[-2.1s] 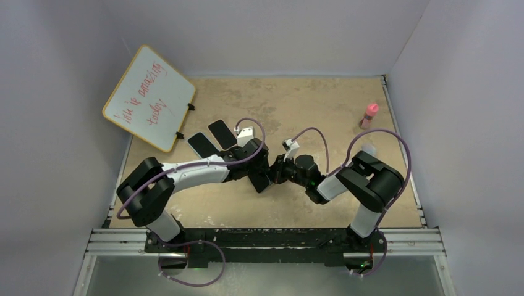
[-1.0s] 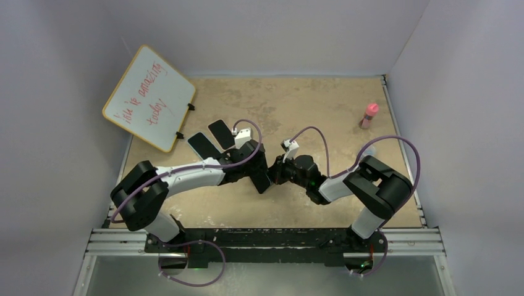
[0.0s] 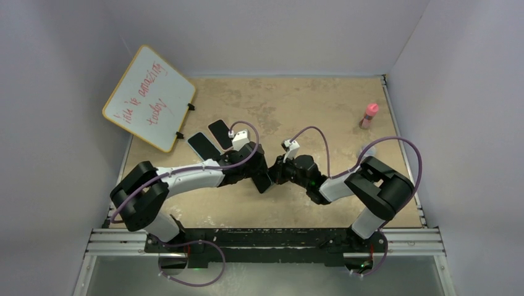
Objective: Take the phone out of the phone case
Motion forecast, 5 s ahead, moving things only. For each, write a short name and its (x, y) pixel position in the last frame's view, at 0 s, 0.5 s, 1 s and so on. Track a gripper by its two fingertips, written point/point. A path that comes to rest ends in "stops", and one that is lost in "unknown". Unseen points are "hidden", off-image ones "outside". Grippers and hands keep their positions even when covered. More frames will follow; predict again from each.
black phone with teal back: (257, 176) (259, 176) (256, 177) (249, 180) (243, 179) (238, 176) (242, 171) (251, 165) (262, 161) (271, 154) (272, 156)
clear phone case with white ring: (258, 175) (260, 175) (260, 172) (265, 167) (279, 158) (318, 138) (325, 135) stops
robot's left gripper: (248, 170)/(265, 165) (254, 167)/(266, 165) (251, 169)/(256, 168) (249, 174)/(252, 173) (241, 170)/(243, 169) (237, 167)/(240, 167) (243, 162)/(246, 162) (251, 160)/(253, 161) (261, 158)/(263, 160) (270, 153)/(272, 156) (276, 153)/(277, 155)
robot's right gripper: (265, 170)/(265, 170) (266, 170)/(267, 169) (266, 169)/(266, 168) (266, 168)/(266, 168) (285, 155)/(285, 155) (326, 139)/(327, 139) (330, 134)/(336, 137) (323, 132)/(334, 135) (294, 142)/(303, 144) (285, 147)/(294, 149) (279, 152)/(287, 156)

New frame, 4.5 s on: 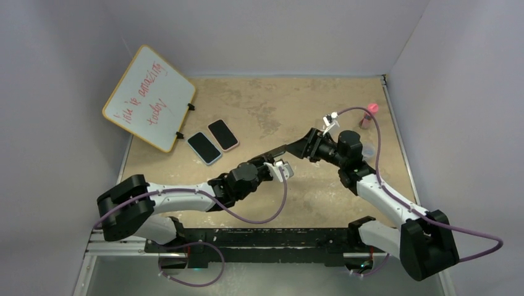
black phone with teal back: (272, 154) (272, 156) (271, 158) (271, 158) (283, 143) (283, 136) (279, 132) stops
robot's left gripper: (271, 153)/(272, 155) (276, 153)/(277, 155) (277, 158)/(278, 160) (272, 155)/(277, 167) (251, 134)/(271, 152) (202, 120)/(229, 124) (188, 127)/(215, 127) (188, 128)/(214, 127) (185, 128)/(211, 126) (181, 132)/(207, 127) (187, 157)/(210, 148)
robot's right gripper: (285, 147)/(294, 149) (279, 152)/(287, 156) (283, 157)/(284, 158) (282, 156)/(282, 156) (295, 142)/(295, 142) (292, 133)/(292, 133) (289, 133)/(292, 135) (287, 127)/(296, 132) (299, 124)/(314, 128) (319, 124)/(338, 127) (330, 133)/(349, 137)

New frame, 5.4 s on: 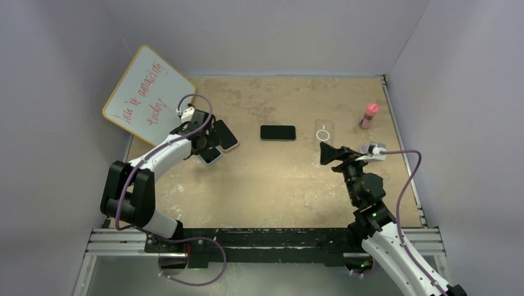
phone in light blue case: (204, 148) (204, 148) (204, 148) (205, 153) (214, 160) (227, 161) (234, 157) (240, 156) (248, 156) (259, 153) (262, 157)
robot's left gripper: (190, 153)/(212, 143) (192, 150)/(212, 139) (192, 153)/(211, 141) (194, 153)/(208, 142) (207, 162)/(219, 150) (224, 166)/(231, 155) (231, 156)/(233, 145) (235, 161)/(238, 151) (225, 154)/(234, 151) (229, 146)/(243, 153) (236, 145)/(244, 152)
robot's right gripper: (322, 142)/(341, 146) (321, 142)/(340, 146) (322, 142)/(341, 146) (318, 143)/(337, 146) (293, 151)/(311, 147) (259, 169)/(274, 160) (233, 180)/(248, 170) (242, 173)/(243, 172) (249, 173)/(251, 172) (260, 168)/(261, 167) (265, 171)/(265, 170)

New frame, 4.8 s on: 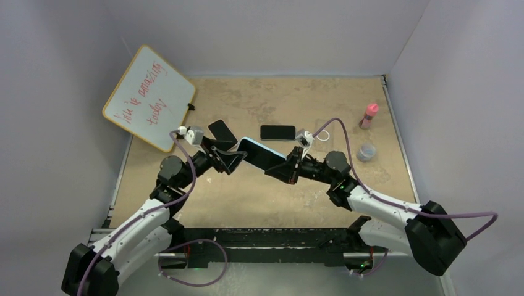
phone in light blue case: (262, 155) (259, 159) (253, 160) (250, 160) (247, 160) (246, 158) (246, 157) (246, 155) (247, 158) stops
robot's left gripper: (234, 142)/(246, 152) (244, 150)/(246, 157) (246, 157)/(247, 158) (241, 156)/(241, 157) (238, 155)/(238, 155) (239, 156)/(239, 156) (241, 154)/(241, 155) (241, 150)/(242, 150) (240, 151)/(241, 151) stops
robot's right gripper: (265, 170)/(266, 169) (263, 175)/(263, 174) (259, 174)/(259, 173) (260, 172)/(261, 164) (261, 172)/(261, 167) (261, 173)/(261, 173) (263, 173)/(263, 172) (258, 177)/(258, 177) (262, 183)/(264, 171) (261, 178)/(264, 166) (255, 177)/(255, 175)

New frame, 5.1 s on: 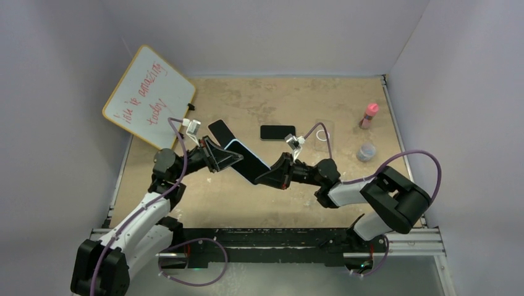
phone in light blue case: (247, 161) (247, 154) (249, 147) (246, 149) (244, 149) (243, 148) stops
robot's left gripper: (242, 154)/(242, 155) (236, 149)/(237, 150) (241, 149)/(243, 149) (243, 146)/(244, 146) (239, 144)/(240, 144) stops
robot's right gripper: (255, 177)/(255, 177) (255, 170)/(256, 170) (255, 165)/(256, 165) (252, 169)/(252, 168) (252, 168)/(253, 165) (255, 172)/(257, 164) (249, 174)/(250, 168) stops

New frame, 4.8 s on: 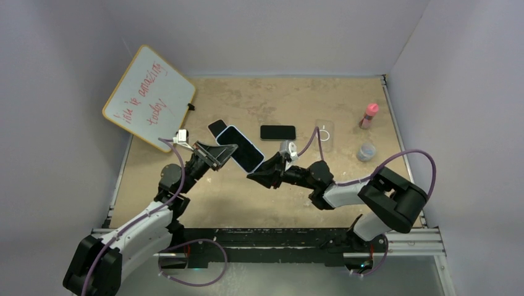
robot's left gripper: (237, 147)/(237, 146) (237, 147)/(238, 146) (240, 150)/(240, 150) (239, 151)/(240, 150) (240, 151)/(240, 150) (239, 150)/(239, 149) (237, 146)/(237, 146) (240, 154)/(240, 153) (238, 156)/(239, 155) (242, 158)/(243, 159) (244, 162)/(245, 164)
robot's right gripper: (247, 173)/(248, 168) (248, 174)/(249, 168) (248, 180)/(250, 170) (248, 179)/(249, 169) (247, 177)/(248, 173) (247, 174)/(248, 168) (247, 168)/(250, 158) (255, 146)/(262, 137) (259, 155)/(267, 144) (267, 159)/(276, 145) (265, 155)/(269, 142)

